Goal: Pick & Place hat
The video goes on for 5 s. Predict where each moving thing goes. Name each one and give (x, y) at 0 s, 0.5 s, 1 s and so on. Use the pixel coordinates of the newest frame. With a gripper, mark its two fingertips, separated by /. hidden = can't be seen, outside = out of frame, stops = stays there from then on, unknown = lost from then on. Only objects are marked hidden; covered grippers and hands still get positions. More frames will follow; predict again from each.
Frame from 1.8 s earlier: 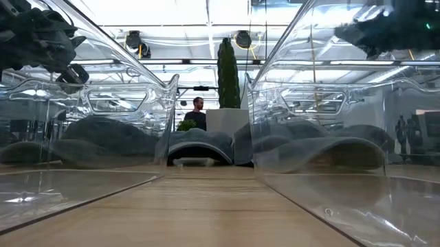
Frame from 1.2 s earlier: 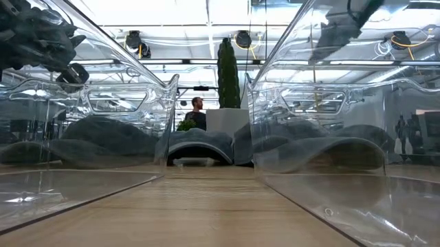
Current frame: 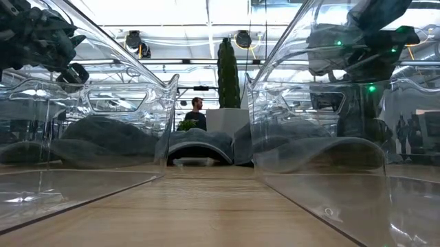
gray baseball cap: (344, 142) (344, 142) (344, 142) (341, 142) (338, 142) (330, 135) (327, 96) (290, 63) (258, 44) (230, 39) (200, 30)
blue-gray baseball cap: (196, 147) (196, 147) (196, 147) (196, 147) (196, 147) (189, 146) stops
dark gray baseball cap: (93, 143) (93, 143) (93, 143) (93, 143) (93, 143) (82, 142) stops
robot's left gripper: (92, 31)/(85, 22) (92, 31)/(85, 22) (92, 31)/(85, 22) (92, 31)/(85, 22) (92, 31)/(85, 22) (92, 31)/(85, 22) (92, 31)/(85, 22) (92, 31)/(85, 22) (93, 20)/(85, 10) (114, 23)/(111, 15) (119, 32)/(117, 24)
robot's right gripper: (345, 151)/(340, 138) (332, 145)/(329, 130) (348, 156)/(344, 141) (354, 148)/(354, 132) (358, 139)/(358, 138) (344, 105)/(344, 105) (334, 65)/(334, 65) (307, 19)/(307, 19) (299, 13)/(299, 13) (279, 5)/(279, 5) outside

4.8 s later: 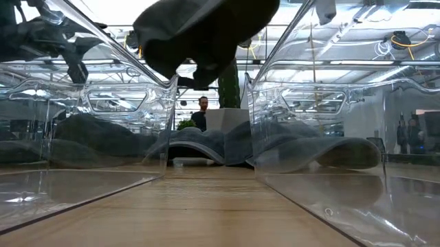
gray baseball cap: (205, 34) (186, 25) (169, 21) (170, 13) (174, 5) (178, 6) (171, 8) (177, 4) (172, 5) (163, 7) (144, 4)
robot's left gripper: (117, 28)/(114, 20) (121, 38)/(118, 25) (133, 47)/(125, 10) (154, 23)/outside outside outside (182, 4)/outside outside outside outside outside
robot's right gripper: outside outside outside outside outside outside outside outside outside (256, 16)/(263, 6) (276, 11)/(277, 17)

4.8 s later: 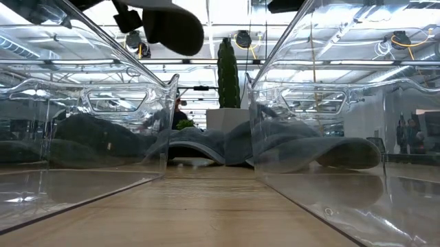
gray baseball cap: (158, 8) (124, 5) (100, 8) (90, 19) (75, 45) (69, 68) (70, 81) (71, 88) (69, 67) (65, 85) (64, 86)
robot's right gripper: (269, 11)/(273, 13) (276, 20)/(279, 24) (274, 18)/(275, 25) (274, 19)/(275, 26) (274, 19)/(275, 26) (274, 19)/(274, 26) (274, 26)/(274, 31) stops

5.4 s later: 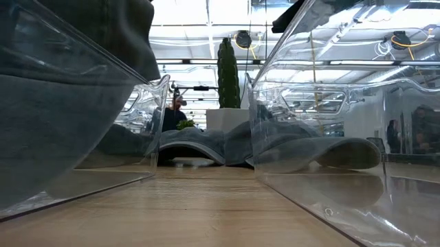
gray baseball cap: (63, 86) (63, 87) (63, 87) (63, 88) (63, 88) (63, 88) (62, 92) (63, 98) (64, 103) (65, 107) (65, 112)
robot's left gripper: outside outside outside outside outside outside (163, 21)/(163, 20) (147, 51)/(146, 51) outside outside (6, 57)/(6, 57)
robot's right gripper: (274, 27)/(274, 31) (274, 27)/(274, 31) (277, 17)/(273, 26) outside (310, 4)/(305, 18) (312, 3)/(305, 18) stops

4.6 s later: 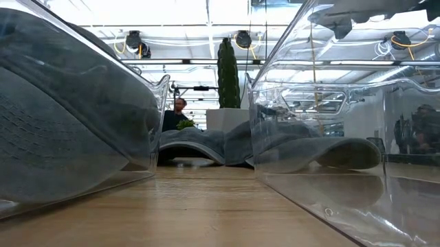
gray baseball cap: (65, 108) (65, 113) (82, 118) (72, 93) (77, 125) stops
clear plastic bin: (69, 118) (69, 118) (89, 120) (79, 89) (81, 118) stops
robot's left gripper: outside (21, 57)/(21, 57) (66, 78)/(66, 78) (59, 117)/(58, 117) (68, 81)/(68, 81) outside outside outside outside stops
robot's right gripper: (313, 1)/(305, 17) (312, 1)/(305, 18) (313, 2)/(306, 18) (313, 3)/(306, 18) (313, 4)/(306, 19) (313, 6)/(306, 21) (316, 23)/(308, 35) (300, 86)/(295, 92) (270, 98)/(262, 109) (279, 121)/(272, 132) (297, 71)/(288, 94)

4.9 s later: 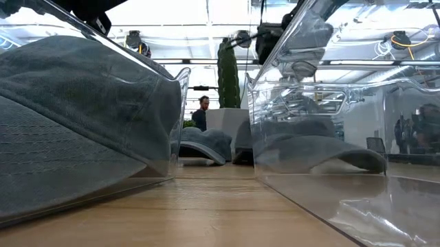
gray baseball cap: (308, 145) (307, 146) (308, 146) (311, 146) (313, 144) (303, 129) (277, 65) (250, 30) (239, 29) (240, 30) (251, 33)
robot's left gripper: outside outside outside outside outside outside outside outside (158, 6)/outside (176, 4)/outside (198, 2)/outside
robot's right gripper: (294, 81)/(285, 101) (292, 96)/(284, 110) (283, 112)/(276, 121) (299, 101)/(289, 121) (301, 86)/(293, 103) (295, 91)/(295, 91) (286, 32)/(286, 32) outside outside outside outside

